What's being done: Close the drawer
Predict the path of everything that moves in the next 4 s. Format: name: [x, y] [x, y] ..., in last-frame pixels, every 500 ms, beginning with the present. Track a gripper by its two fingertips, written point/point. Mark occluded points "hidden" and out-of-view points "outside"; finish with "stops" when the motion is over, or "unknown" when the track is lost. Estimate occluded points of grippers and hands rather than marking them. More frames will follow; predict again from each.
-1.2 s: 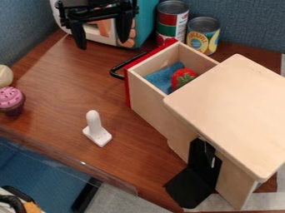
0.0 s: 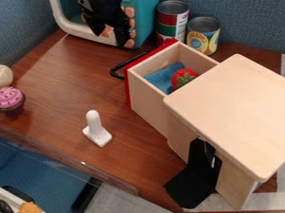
wooden drawer with red front: [171, 87] [171, 87] [171, 87] [173, 88] [179, 92] [185, 97] [196, 106] [209, 116] [216, 122]
blue cloth: [168, 81] [168, 81] [168, 81] [170, 82] [175, 86] [181, 90] hidden hidden hidden
black robot gripper: [98, 36]/[122, 45] [98, 39]/[118, 51] [98, 43]/[113, 56] [99, 48]/[111, 62] [103, 57]/[115, 72] [106, 66]/[119, 81] [116, 78]/[129, 92] [128, 89]/[142, 103] [135, 96]/[149, 110]

